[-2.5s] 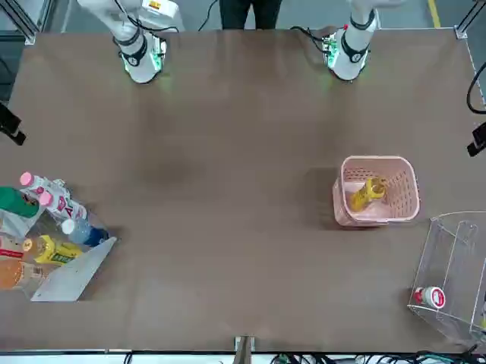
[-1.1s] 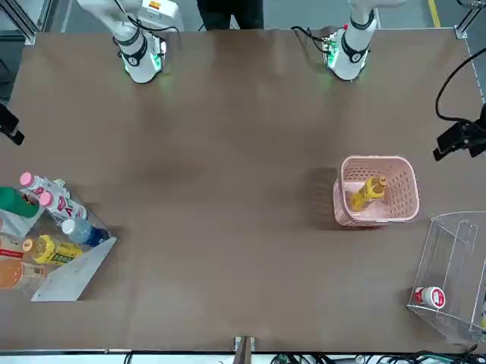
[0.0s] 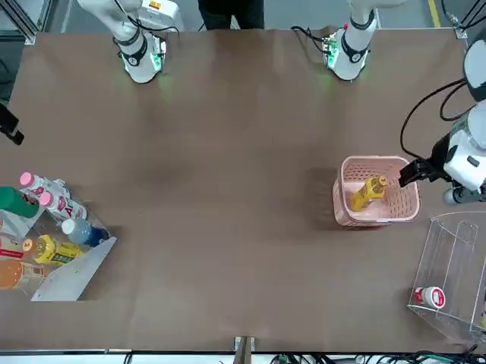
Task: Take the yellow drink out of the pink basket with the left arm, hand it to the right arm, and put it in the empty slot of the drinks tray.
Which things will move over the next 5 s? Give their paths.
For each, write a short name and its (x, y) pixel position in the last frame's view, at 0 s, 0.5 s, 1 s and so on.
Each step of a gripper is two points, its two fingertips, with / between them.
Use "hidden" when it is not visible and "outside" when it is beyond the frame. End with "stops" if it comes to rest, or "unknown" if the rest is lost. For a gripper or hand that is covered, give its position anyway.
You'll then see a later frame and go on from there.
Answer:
right gripper: (399, 178)/(402, 187) (389, 184)/(392, 192) (385, 185)/(388, 193) (375, 187)/(378, 195) (368, 188)/(371, 196) (366, 188)/(369, 196) (365, 186)/(369, 194) (366, 184)/(370, 192) (368, 183)/(371, 191) stops

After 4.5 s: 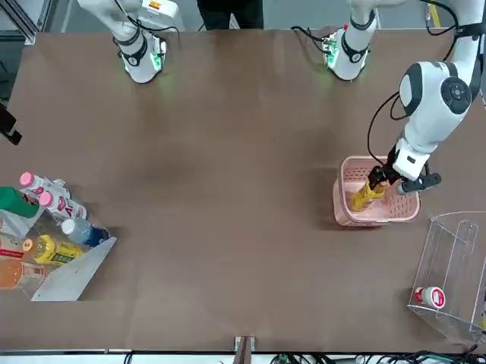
yellow drink bottle: (369, 193) (369, 193) (369, 193) (369, 193) (369, 193) (370, 194) (370, 195) (378, 197) (387, 196) (394, 187) (390, 182)
right gripper: (369, 182)/(373, 190) (370, 182)/(374, 190) (371, 181)/(374, 189) (372, 181)/(376, 189) (374, 182)/(377, 189) (375, 182)/(379, 190) (376, 183)/(380, 191) (385, 186)/(388, 193) (396, 182)/(400, 189) (403, 171)/(409, 176) (400, 164)/(407, 169)

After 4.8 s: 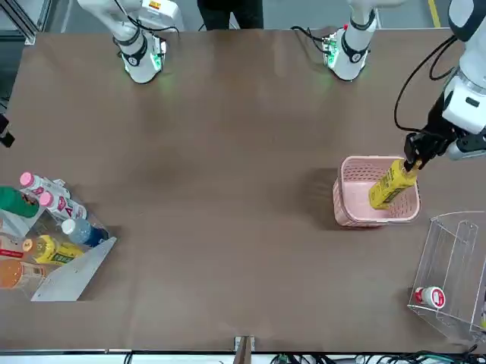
yellow drink bottle: (396, 183) (381, 180) (361, 176) (340, 172) (320, 168) (302, 167) (288, 169) (277, 170) (270, 173) (264, 176) (257, 177)
left gripper: (9, 147)/(14, 140) (11, 146)/(16, 138) (18, 143)/(22, 134) (24, 139)/(28, 131) (30, 136)/(34, 127) (42, 139)/(45, 131) (43, 145)/(46, 136) (41, 148)/(44, 140) (42, 150)/(45, 143) (44, 153)/(47, 145) (45, 155)/(48, 147)
right gripper: (406, 165)/(412, 171) (393, 162)/(399, 168) (369, 159)/(376, 164) (346, 156)/(353, 160) (323, 153)/(330, 155) (302, 152)/(309, 155) (285, 155)/(293, 157) (272, 156)/(281, 158) (265, 158)/(274, 159) (260, 162)/(269, 162) (252, 164)/(261, 164)

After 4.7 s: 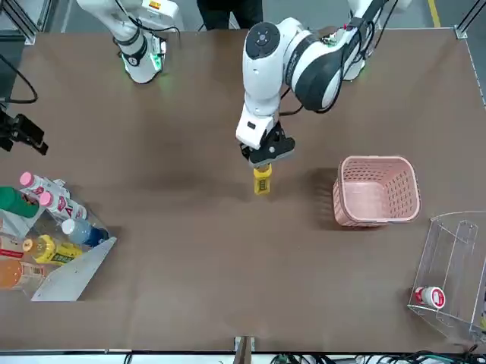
yellow drink bottle: (262, 177) (253, 178) (245, 179) (243, 183) (243, 187) stops
left gripper: (45, 155)/(48, 146) (45, 156)/(48, 147) (46, 157)/(49, 148) (46, 157)/(49, 149) (47, 157)/(50, 149) (50, 158)/(53, 150) (60, 158)/(63, 150) (96, 159)/(98, 151) (147, 162)/(150, 154) (209, 169)/(214, 161) (238, 174)/(249, 171)
right gripper: (257, 163)/(267, 163) (248, 165)/(258, 164) (239, 166)/(249, 166) (238, 170)/(247, 170) (238, 174)/(247, 174) (233, 178)/(246, 175) (232, 181)/(245, 181) (275, 186)/(285, 191) (343, 190)/(350, 199) (402, 186)/(406, 194) (426, 183)/(430, 192)

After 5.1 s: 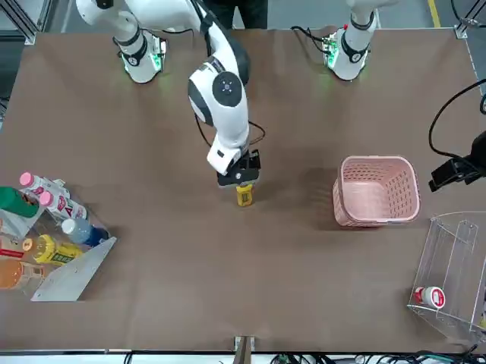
yellow drink bottle: (244, 189) (244, 189) (244, 189) (244, 189) (244, 189) (244, 189) (235, 189) (193, 190) (151, 190) (100, 186) (43, 179)
left gripper: (241, 175)/(254, 174) (241, 176)/(254, 174) (240, 176)/(253, 175) (239, 177)/(253, 176) (240, 177)/(251, 176) (241, 177)/(248, 176) (232, 177)/(239, 176) (186, 181)/(193, 178) (141, 185)/(148, 179) (84, 182)/(90, 175) (18, 175)/(23, 168)
right gripper: (429, 183)/(433, 192) (431, 182)/(435, 191) (433, 182)/(436, 191) (434, 181)/(438, 190) (435, 181)/(438, 190) (435, 177)/(438, 186) (436, 165)/(439, 175) (438, 158)/(441, 168) (439, 151)/(443, 161) stops

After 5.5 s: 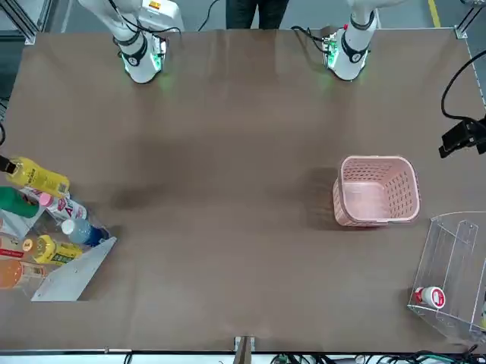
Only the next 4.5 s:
yellow drink bottle: (37, 177) (17, 179) (7, 199) (6, 210) (8, 212) (11, 214) (14, 216) (18, 220) (21, 226) (27, 228)
left gripper: (11, 173)/(16, 165) outside outside outside outside outside outside outside outside (5, 231)/(8, 224)

